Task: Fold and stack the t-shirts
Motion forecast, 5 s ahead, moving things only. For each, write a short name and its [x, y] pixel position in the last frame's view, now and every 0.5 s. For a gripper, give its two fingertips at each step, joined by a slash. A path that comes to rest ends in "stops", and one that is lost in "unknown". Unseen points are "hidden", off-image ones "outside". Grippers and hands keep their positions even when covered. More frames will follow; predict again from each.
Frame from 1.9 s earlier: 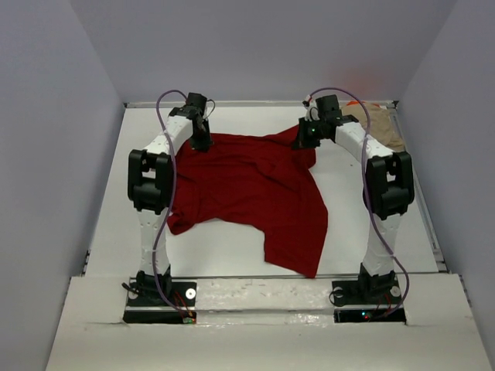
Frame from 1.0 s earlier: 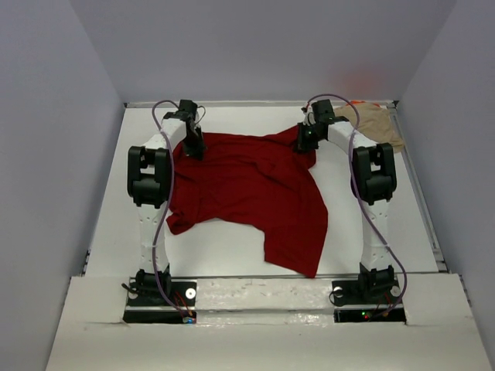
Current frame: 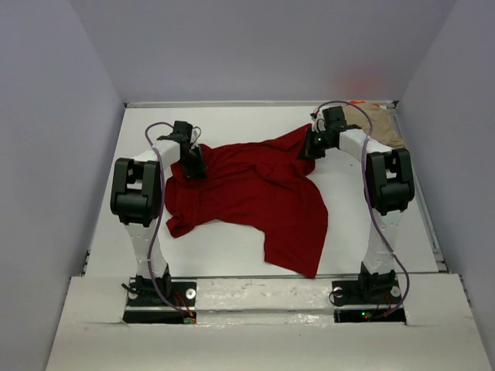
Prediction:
robot's left gripper: [206, 178]/[206, 178] [202, 182]/[202, 182] [202, 147]/[202, 147] [203, 144]/[203, 144] [201, 142]/[201, 142] [203, 145]/[203, 145] [202, 143]/[202, 143] [204, 144]/[204, 144] [210, 151]/[210, 151] [208, 150]/[208, 150] [199, 153]/[199, 153]
robot's right gripper: [297, 159]/[297, 159] [298, 166]/[298, 166] [294, 124]/[297, 124] [280, 142]/[288, 144] [284, 148]/[292, 150] [285, 148]/[293, 150] [281, 145]/[286, 146] [279, 141]/[279, 141] [278, 105]/[278, 105] [281, 133]/[281, 133] [287, 131]/[287, 131]

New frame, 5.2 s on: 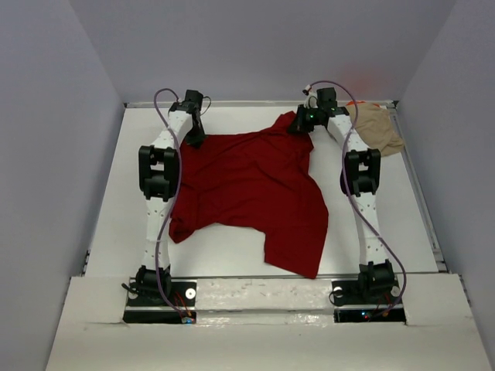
robot's left gripper: [197, 147]/[197, 147] [195, 138]/[195, 138] [192, 136]/[192, 136] [204, 134]/[204, 134] [207, 130]/[207, 130] [211, 129]/[211, 129] [215, 143]/[215, 143] [218, 146]/[218, 146] [217, 151]/[217, 151] [214, 160]/[214, 160] [211, 163]/[211, 163]
robot's right gripper: [287, 131]/[287, 131] [290, 129]/[290, 129] [290, 126]/[290, 126] [272, 121]/[272, 121] [274, 129]/[274, 131] [301, 119]/[308, 119] [299, 154]/[299, 154] [285, 149]/[285, 149] [290, 141]/[290, 141] [295, 146]/[295, 146] [294, 142]/[294, 142]

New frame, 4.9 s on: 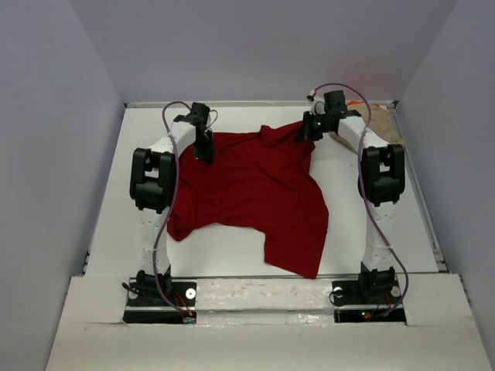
robot's left gripper: [212, 162]/[212, 162] [216, 160]/[216, 160] [210, 152]/[210, 152] [209, 158]/[209, 158] [209, 159]/[209, 159] [213, 162]/[213, 162] [210, 183]/[210, 183] [210, 190]/[210, 190] [209, 181]/[209, 181] [210, 183]/[210, 183] [212, 189]/[212, 189]
robot's right gripper: [294, 141]/[294, 141] [286, 143]/[286, 143] [312, 142]/[312, 142] [309, 158]/[309, 158] [310, 126]/[310, 126] [295, 166]/[295, 166] [304, 186]/[304, 186] [290, 192]/[290, 192] [282, 170]/[282, 170] [280, 176]/[280, 176] [286, 183]/[286, 183]

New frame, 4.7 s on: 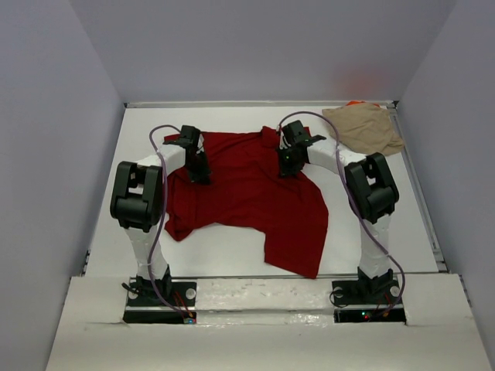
red t-shirt: [250, 190] [251, 199] [252, 207] stops
robot's left gripper: [210, 183]/[210, 183] [212, 198]/[212, 198] [211, 214]/[211, 214] [214, 162]/[214, 162] [210, 167]/[210, 167] [202, 164]/[202, 164] [201, 161]/[201, 161] [200, 161]/[200, 161] [200, 161]/[200, 161] [200, 162]/[200, 162] [203, 167]/[203, 167]
robot's right gripper: [282, 176]/[282, 176] [291, 192]/[291, 192] [300, 202]/[300, 202] [283, 142]/[288, 142] [306, 143]/[310, 145] [306, 141]/[309, 143] [312, 141]/[315, 143] [311, 139]/[313, 141] [306, 143]/[309, 144] [292, 148]/[294, 148] [298, 136]/[298, 136]

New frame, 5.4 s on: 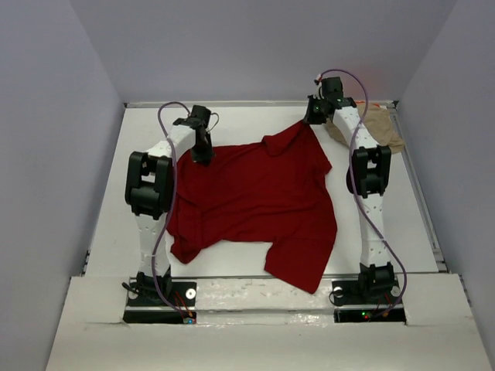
robot's left gripper: [208, 165]/[208, 165] [231, 146]/[231, 146] [258, 148]/[260, 148] [278, 143]/[279, 143] [270, 147]/[273, 147] [261, 147]/[264, 147] [269, 146]/[272, 145] [267, 151]/[272, 150] [269, 151]/[269, 151] [272, 132]/[272, 132] [267, 123]/[267, 123]
robot's right gripper: [304, 123]/[304, 123] [304, 132]/[309, 132] [304, 131]/[317, 132] [301, 125]/[315, 125] [301, 126]/[315, 127] [302, 129]/[315, 129] [302, 128]/[316, 129] [302, 128]/[316, 128] [302, 128]/[316, 128] [303, 138]/[314, 138] [303, 146]/[303, 146]

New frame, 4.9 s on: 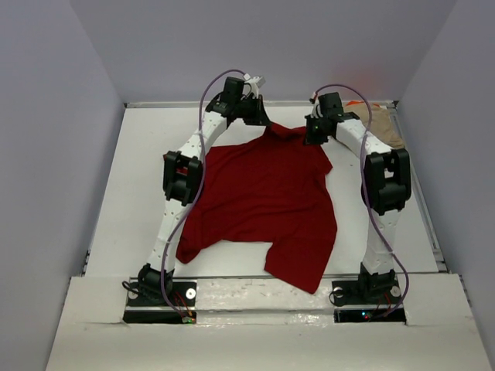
robot's left gripper: [270, 123]/[270, 123] [257, 128]/[258, 128] [250, 135]/[267, 132] [219, 118]/[242, 115] [202, 132]/[224, 128] [186, 122]/[212, 116] [192, 120]/[208, 114] [190, 138]/[206, 133] [196, 148]/[208, 145] [190, 147]/[213, 141] [189, 146]/[213, 140]
robot's right gripper: [304, 144]/[304, 144] [294, 153]/[294, 153] [288, 155]/[288, 155] [296, 147]/[296, 147] [301, 145]/[301, 145] [304, 132]/[304, 132] [304, 136]/[304, 136] [306, 138]/[307, 138] [302, 138]/[302, 138] stops

